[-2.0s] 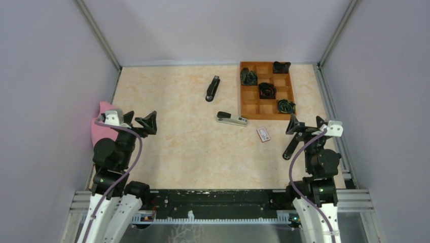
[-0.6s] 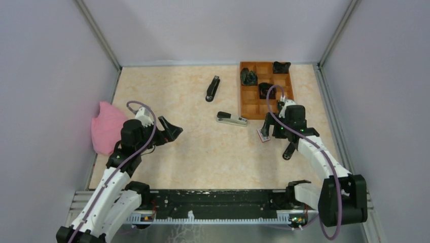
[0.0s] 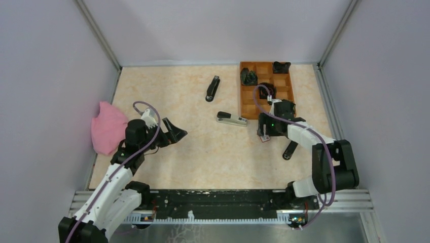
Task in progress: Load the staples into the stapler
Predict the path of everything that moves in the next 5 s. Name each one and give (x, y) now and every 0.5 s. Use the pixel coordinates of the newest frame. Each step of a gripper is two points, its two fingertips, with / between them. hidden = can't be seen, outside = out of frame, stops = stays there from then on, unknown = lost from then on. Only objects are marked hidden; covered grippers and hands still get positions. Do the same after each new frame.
white and red staple box: (263, 135) (259, 137) (254, 140) (240, 144) hidden hidden hidden hidden hidden hidden hidden
robot's left gripper: (174, 136)/(186, 132) (176, 137)/(188, 133) (178, 139)/(190, 135) (182, 145)/(192, 140) (183, 148)/(191, 141) (188, 149)/(194, 143) (194, 152)/(199, 148) (200, 151)/(203, 149) (205, 153)/(207, 151) stops
robot's right gripper: (258, 133)/(271, 133) (257, 136)/(268, 135) (253, 139)/(260, 137) (233, 148)/(237, 143) (215, 157)/(217, 151) stops

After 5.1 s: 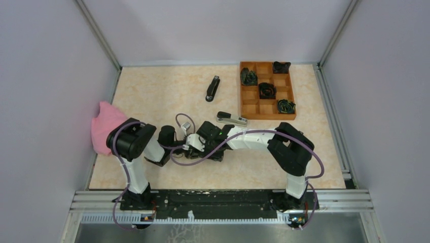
white and red staple box: hidden hidden hidden hidden (208, 149) (206, 149) (203, 148) (200, 148) (195, 145) (191, 144) (190, 144)
robot's left gripper: (209, 154)/(210, 152) (209, 154)/(211, 152) (200, 149)/(203, 144) (185, 144)/(192, 137) (173, 145)/(184, 135) (177, 150)/(189, 141) (181, 152)/(193, 142) (187, 151)/(200, 141) (191, 150)/(202, 139) (190, 149)/(199, 141) (190, 149)/(198, 142)
robot's right gripper: (214, 160)/(215, 152) (212, 159)/(213, 152) (211, 158)/(211, 150) (206, 156)/(207, 148) (198, 152)/(202, 141) (206, 156)/(212, 143) (207, 155)/(212, 145) (206, 155)/(210, 148) (204, 154)/(209, 148) (201, 154)/(206, 149) (198, 153)/(203, 147)

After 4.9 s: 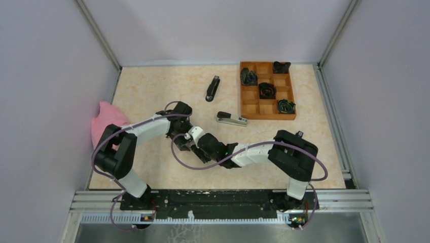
robot's left gripper: (189, 149)/(199, 141) (190, 149)/(197, 144) (189, 149)/(195, 144) (185, 149)/(192, 143) (185, 149)/(192, 143) (185, 149)/(192, 143) (184, 149)/(191, 143) (182, 148)/(189, 142) (178, 149)/(187, 142) (174, 142)/(188, 132) (175, 132)/(191, 126)
robot's right gripper: (199, 153)/(204, 148) (197, 153)/(202, 147) (198, 155)/(203, 149) (202, 157)/(207, 151) (197, 159)/(204, 148) (194, 156)/(200, 147) (195, 155)/(200, 149) (200, 158)/(204, 152) (207, 161)/(212, 153) (213, 156)/(220, 146) (222, 136)/(235, 125)

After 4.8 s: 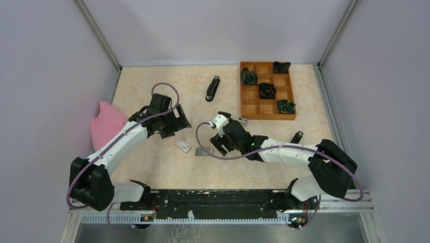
grey and black stapler: (232, 119) (232, 119) (232, 119) (230, 121) (226, 124) (219, 127) (215, 128) (212, 128) (206, 125) (198, 120) (195, 116)
robot's left gripper: (175, 133)/(190, 126) (175, 133)/(191, 128) (177, 133)/(193, 129) (179, 135)/(195, 130) (184, 132)/(197, 126) (193, 127)/(202, 122) (197, 126)/(202, 122) (199, 124)/(202, 122) (199, 122)/(199, 122) (178, 114)/(178, 113) (172, 108)/(172, 108)
robot's right gripper: (219, 145)/(230, 133) (224, 119)/(236, 108) (221, 120)/(228, 110) (223, 119)/(226, 116) (220, 123)/(223, 119) (212, 125)/(214, 121) (206, 124)/(210, 120) (203, 124)/(206, 120) (203, 123)/(206, 119) (210, 119)/(214, 116) (213, 123)/(216, 120)

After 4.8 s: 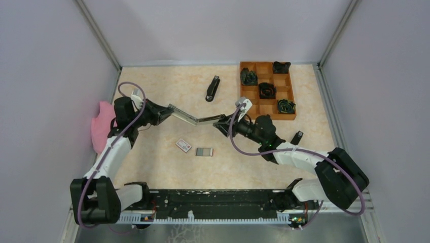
grey and black stapler: (196, 117) (194, 114) (192, 111) (196, 117) (201, 121) (206, 124) (211, 127) (217, 131) (223, 133) stops
robot's left gripper: (173, 109)/(173, 109) (169, 103)/(169, 103) (168, 102)/(168, 101) (175, 107)/(175, 107) (178, 107)/(178, 107) (184, 110)/(184, 110) (188, 113)/(188, 113) (183, 122)/(188, 116) (174, 125)/(184, 118) (179, 123)/(191, 118) (199, 119)/(213, 122)
robot's right gripper: (214, 123)/(217, 120) (213, 131)/(215, 129) (215, 136)/(221, 130) (210, 123)/(220, 112) (206, 130)/(213, 119) (201, 124)/(207, 115) (204, 125)/(205, 122) (212, 128)/(213, 125) (218, 134)/(218, 131) (220, 137)/(224, 126) (234, 131)/(248, 121)

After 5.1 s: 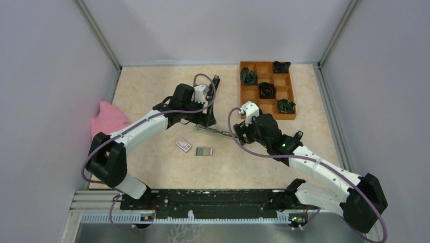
grey and black stapler: (224, 134) (222, 132) (221, 130) (209, 126) (185, 119) (184, 113) (184, 109) stops
black stapler: (212, 89) (212, 89) (212, 89) (212, 89) (212, 89) (212, 89) (212, 89) (212, 89) (212, 89) (212, 90) (212, 100)
robot's left gripper: (202, 118)/(216, 123) (213, 124)/(221, 135) (217, 129)/(219, 134) (201, 126)/(203, 129) (181, 120)/(183, 122) (179, 115)/(182, 116) (182, 113)/(190, 113) (196, 97)/(208, 97) (203, 92)/(214, 93) (210, 90)/(214, 90) (208, 100)/(212, 100)
robot's right gripper: (236, 132)/(250, 123) (242, 128)/(258, 121) (244, 129)/(261, 122) (244, 129)/(260, 122) (244, 129)/(260, 122) (244, 129)/(260, 122) (243, 129)/(260, 122) (245, 129)/(261, 123) (245, 130)/(262, 124) (245, 132)/(262, 125) (238, 130)/(254, 126)

